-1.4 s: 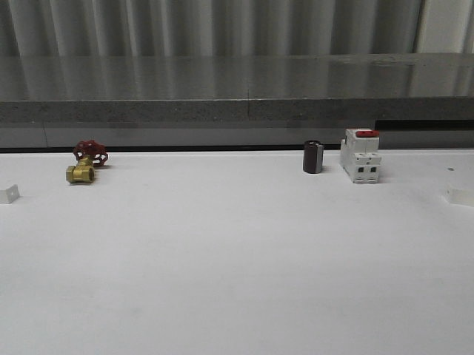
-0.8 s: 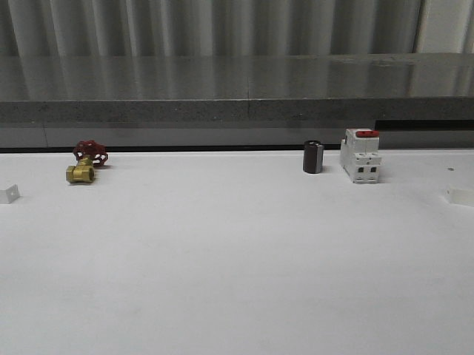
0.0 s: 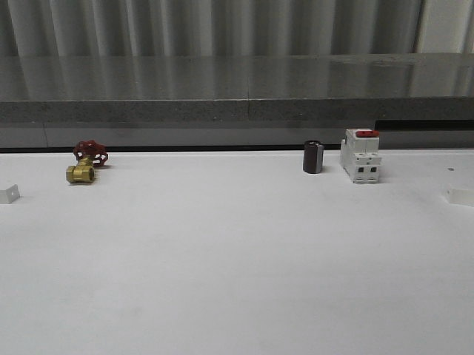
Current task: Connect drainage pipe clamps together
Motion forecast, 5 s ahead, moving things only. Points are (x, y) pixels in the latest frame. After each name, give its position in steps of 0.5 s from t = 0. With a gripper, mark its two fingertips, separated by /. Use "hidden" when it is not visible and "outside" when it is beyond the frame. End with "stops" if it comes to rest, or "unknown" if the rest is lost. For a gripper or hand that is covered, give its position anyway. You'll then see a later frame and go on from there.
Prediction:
white half-ring pipe clamp: (7, 194) (7, 194) (7, 194) (7, 194) (8, 190) (10, 174) (44, 148) (153, 176) (163, 204) (172, 232) (176, 243)
robot's left gripper: outside outside outside outside outside outside (15, 151)/(28, 151) (120, 182)/(134, 181) (146, 223)/(159, 223) (138, 226)/(166, 225) (129, 143)/(161, 143)

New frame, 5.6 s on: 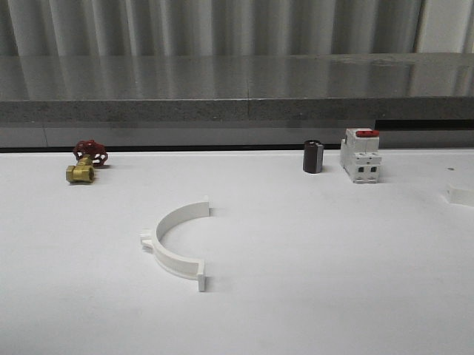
white half-ring pipe clamp: (461, 195) (461, 195) (461, 195) (461, 195) (461, 195) (461, 195) (461, 195) (461, 195) (445, 195) (368, 200) (305, 207)
robot's right gripper: outside outside outside outside outside outside outside outside outside (383, 207)/(404, 210) (325, 208)/(345, 212)

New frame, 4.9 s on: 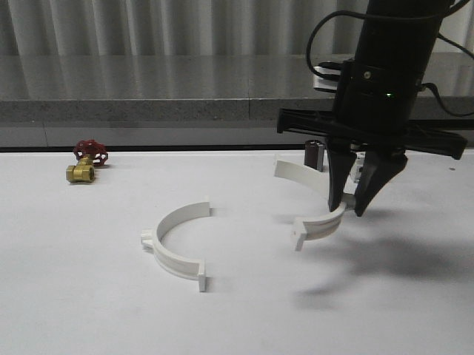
white half-ring pipe clamp: (316, 202) (259, 229) (254, 234) (248, 238) (242, 243) stops
robot's right gripper: (335, 208)/(355, 212) (279, 229)/(297, 232) (271, 243)/(289, 246) (256, 240)/(283, 244) (256, 199)/(297, 199) (412, 152)/(412, 152) outside outside stops

